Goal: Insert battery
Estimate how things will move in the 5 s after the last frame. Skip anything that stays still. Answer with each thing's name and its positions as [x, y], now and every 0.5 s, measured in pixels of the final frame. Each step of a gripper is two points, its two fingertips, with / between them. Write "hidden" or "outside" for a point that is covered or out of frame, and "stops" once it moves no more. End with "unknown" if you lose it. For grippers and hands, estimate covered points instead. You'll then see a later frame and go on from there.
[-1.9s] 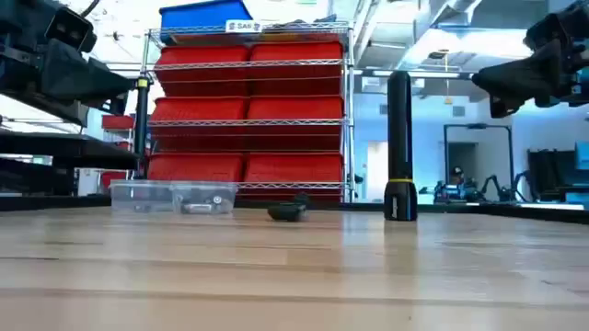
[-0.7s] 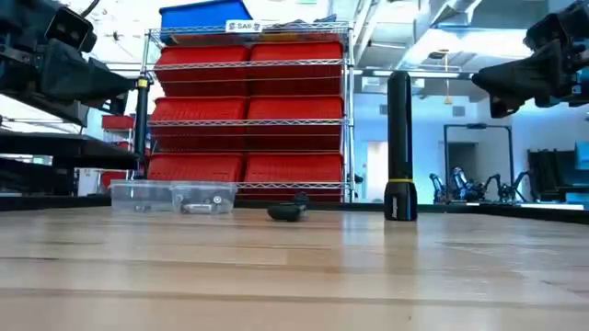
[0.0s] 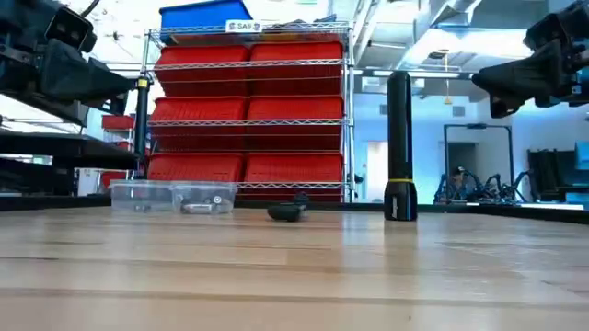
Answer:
black flashlight body: [399, 152] [399, 152] [399, 152] [399, 152] [399, 152] [399, 152] [399, 152] [399, 152] [399, 152] [399, 152] [391, 136]
right gripper: [473, 77]/[471, 79] [473, 77]/[471, 79] [473, 77]/[471, 79] [464, 50]/[463, 58] [453, 63]/[456, 74] [441, 87]/[451, 100] [433, 125]/[445, 136] [423, 141]/[432, 154] [406, 149]/[415, 157] [384, 156]/[393, 161] [363, 141]/[371, 144]

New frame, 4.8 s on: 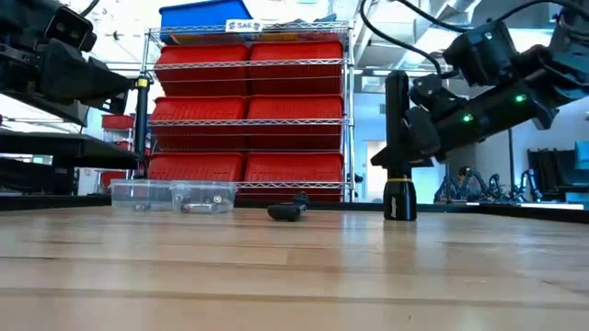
black flashlight body: [399, 152] [379, 112] [359, 72] [342, 35] [339, 14] [339, 11] [339, 10] [339, 9] [345, 28] [356, 42] [368, 81]
right gripper: [371, 161]/[379, 164] [351, 110]/[359, 115] [331, 60]/[340, 66] [315, 16]/[325, 22] [317, 2]/[328, 4] outside outside outside [321, 13]/[327, 30] [329, 28]/[337, 42] [345, 77]/[353, 85]

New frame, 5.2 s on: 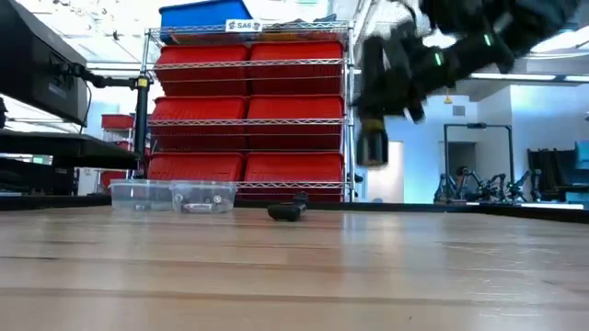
black flashlight body: [373, 104] [376, 126] [380, 147] stops
black flashlight end cap: hidden hidden hidden hidden hidden [201, 83] [152, 194] [176, 200] [200, 207] [204, 208] [204, 208]
left gripper: outside outside outside outside outside [208, 91]/[202, 94] [155, 204]/[152, 200] [161, 199]/[157, 195] [166, 194]/[163, 190] [185, 173]/[178, 173] [206, 148]/[195, 155]
right gripper: [352, 103]/[359, 109] [352, 125]/[361, 129] [352, 147]/[363, 150] [357, 108]/[368, 113] [369, 58]/[380, 67] [389, 8]/[394, 13] [383, 0]/[388, 18] [385, 0]/[388, 18] [386, 0]/[388, 18] [384, 21]/[391, 38] [381, 47]/[393, 62]

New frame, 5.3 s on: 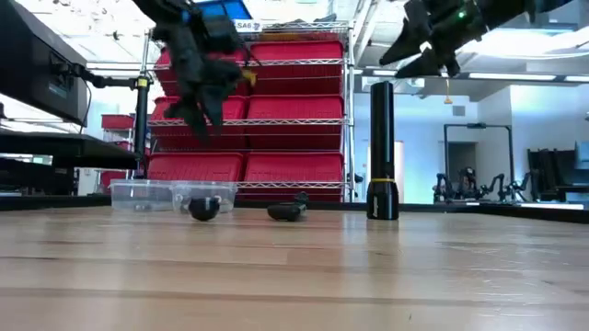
silver battery: [199, 209] [199, 209] [199, 209] [199, 209] [204, 207] [219, 202] [230, 165] [218, 170] [216, 177] [208, 206] [206, 208]
left gripper: [219, 132]/[205, 143] [222, 169]/[203, 173] [225, 195]/[204, 195] [219, 201]/[207, 201] [214, 208]/[208, 206] [224, 203]/[220, 202] [239, 168]/[235, 167] [227, 173]/[223, 172] [226, 173]/[221, 172] [219, 179]/[214, 178] [212, 204]/[206, 203]
right gripper: [379, 63]/[395, 76] [384, 72]/[400, 84] [388, 80]/[403, 90] [389, 82]/[404, 91] stops

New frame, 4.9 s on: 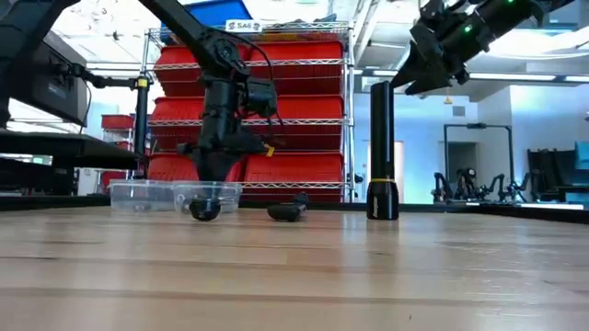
silver battery: [206, 208] [204, 208] [202, 208] [199, 208] [197, 208] [195, 207] [196, 205] [197, 203] [243, 134] [291, 70] [305, 57]
left gripper: [213, 203]/[207, 202] [210, 205]/[204, 204] [207, 208]/[200, 206] [204, 210]/[197, 208] [200, 210]/[194, 208] [197, 209]/[192, 207] [198, 206]/[193, 205] [200, 204]/[195, 203] [247, 135]/[242, 136] [296, 70]/[291, 72] [310, 56]/[305, 59]
right gripper: [389, 85]/[405, 93] [389, 85]/[405, 93] [389, 85]/[405, 93] [389, 85]/[405, 93] [389, 85]/[405, 93] [389, 85]/[405, 93] [389, 85]/[405, 93] [389, 85]/[405, 93] [408, 88]/[419, 101] [416, 102]/[421, 118] [401, 130]/[407, 143]

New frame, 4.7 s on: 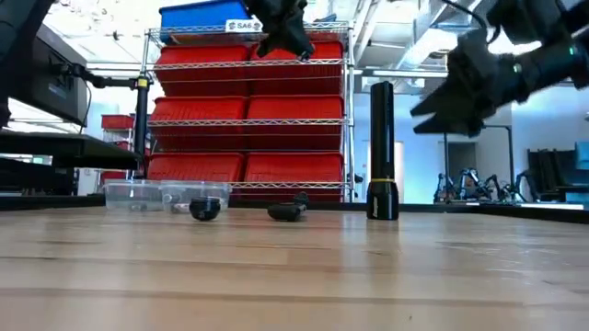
black flashlight body: [382, 152] [382, 152] [382, 152] [379, 122] [378, 113] [379, 119] [381, 124] [384, 133] [388, 144] [392, 153] [392, 153]
silver battery: [305, 57] [305, 57] [305, 56] [313, 46] hidden hidden hidden hidden hidden hidden hidden
left gripper: [310, 56]/[305, 59] [310, 56]/[305, 59] [310, 55]/[305, 58] [319, 44]/[313, 47] outside outside outside outside outside outside outside
right gripper: [410, 113]/[413, 130] [396, 142]/[402, 152] [375, 151]/[386, 157] [362, 117]/[371, 122] [357, 106]/[365, 111] [358, 111]/[366, 116] [359, 116]/[367, 121] [363, 119]/[370, 125] [367, 121]/[375, 128] [371, 123]/[378, 131] outside

